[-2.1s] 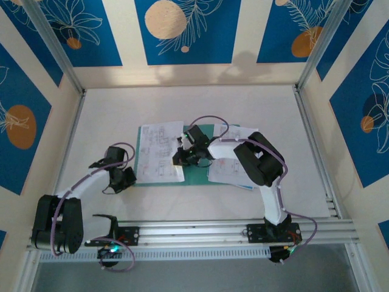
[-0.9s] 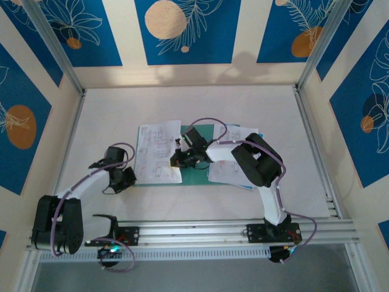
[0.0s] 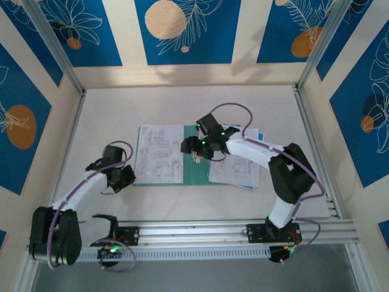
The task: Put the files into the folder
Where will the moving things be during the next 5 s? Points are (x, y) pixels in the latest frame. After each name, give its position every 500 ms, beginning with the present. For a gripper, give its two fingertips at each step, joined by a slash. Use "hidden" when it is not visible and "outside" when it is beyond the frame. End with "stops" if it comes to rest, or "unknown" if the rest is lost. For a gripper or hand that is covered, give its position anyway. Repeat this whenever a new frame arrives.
robot's left gripper: (131, 181)/(131, 181) (168, 168)/(168, 168) (175, 176)/(175, 176) (177, 176)/(177, 176) (177, 176)/(177, 176) (177, 176)/(177, 176) (177, 176)/(177, 176) (177, 176)/(177, 176) (177, 176)/(177, 176) (173, 177)/(173, 177) (172, 178)/(172, 178)
robot's right gripper: (184, 150)/(196, 154) (203, 156)/(203, 156) (194, 160)/(196, 161) (196, 161)/(198, 161) (197, 159)/(203, 163) (195, 157)/(198, 160) (195, 159)/(199, 161) (195, 159)/(198, 161) (197, 160)/(197, 160) stops

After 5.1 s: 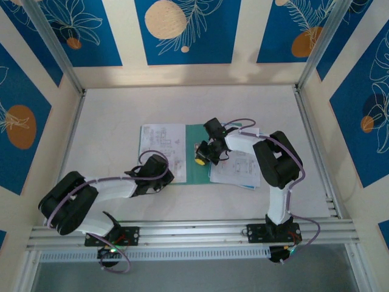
robot's left gripper: (171, 178)/(171, 178) (171, 177)/(171, 177) (171, 177)/(171, 177) (171, 177)/(171, 177) (171, 177)/(171, 177) (171, 177)/(171, 177) (171, 177)/(171, 177) (171, 178)/(171, 178) (174, 171)/(180, 168) (208, 177)/(215, 176) (211, 177)/(214, 177)
robot's right gripper: (199, 161)/(199, 162) (200, 158)/(201, 159) (196, 151)/(205, 158) (195, 152)/(203, 160) (192, 149)/(198, 158) (193, 139)/(197, 147) (191, 131)/(195, 139) (193, 128)/(197, 136) (215, 123)/(220, 130) (256, 153)/(260, 159) (255, 156)/(259, 161)

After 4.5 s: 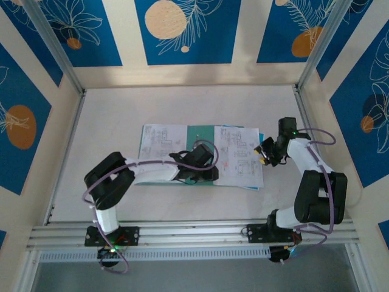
stack of printed drawings with blue backing: (238, 157) (238, 157) (236, 156) (230, 155) (226, 155) (224, 155) stops
robot's left gripper: (208, 177)/(216, 176) (211, 177)/(214, 177) (210, 179)/(210, 179) (209, 179)/(209, 179) (204, 181)/(204, 181) (202, 181)/(202, 181) stops
robot's right gripper: (256, 153)/(260, 159) (255, 156)/(259, 161) (250, 158)/(254, 163) (244, 153)/(248, 157) (241, 153)/(246, 157) (236, 154)/(241, 158) (227, 166)/(232, 170) (224, 167)/(229, 171) (224, 166)/(229, 171) (227, 151)/(234, 158) (230, 151)/(238, 157)

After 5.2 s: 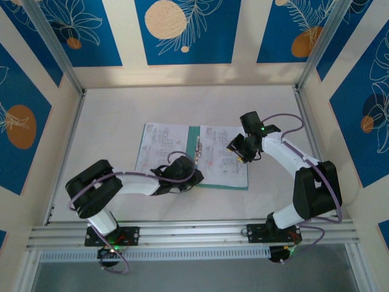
robot's left gripper: (198, 181)/(202, 178) (184, 177)/(189, 173) (149, 171)/(153, 169) (154, 175)/(157, 174) (158, 176)/(160, 175) (158, 177)/(161, 176) stops
robot's right gripper: (231, 150)/(238, 157) (231, 151)/(239, 157) (224, 153)/(232, 158) (222, 145)/(230, 149) (210, 126)/(210, 126) (203, 130)/(203, 130) (201, 133)/(201, 133) (199, 135)/(199, 135) (202, 148)/(203, 148) (206, 131)/(207, 131) (202, 132)/(202, 132)

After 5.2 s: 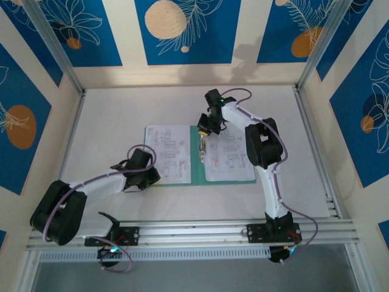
robot's right gripper: (201, 133)/(201, 133) (198, 135)/(199, 136) (200, 148)/(200, 148) (211, 155)/(215, 159) (201, 150)/(203, 155) (200, 149)/(202, 154) (202, 149)/(203, 152) stops

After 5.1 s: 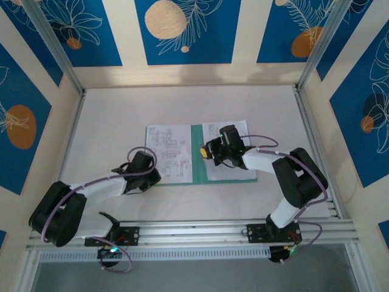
robot's right gripper: (202, 150)/(202, 151) (204, 155)/(204, 155) (205, 156)/(205, 157) (203, 153)/(203, 154) (203, 152)/(203, 154) (202, 151)/(203, 153) (202, 151)/(202, 153) (204, 153)/(205, 154) (206, 156)/(206, 157) (206, 159)/(206, 160) (207, 160)/(207, 160)

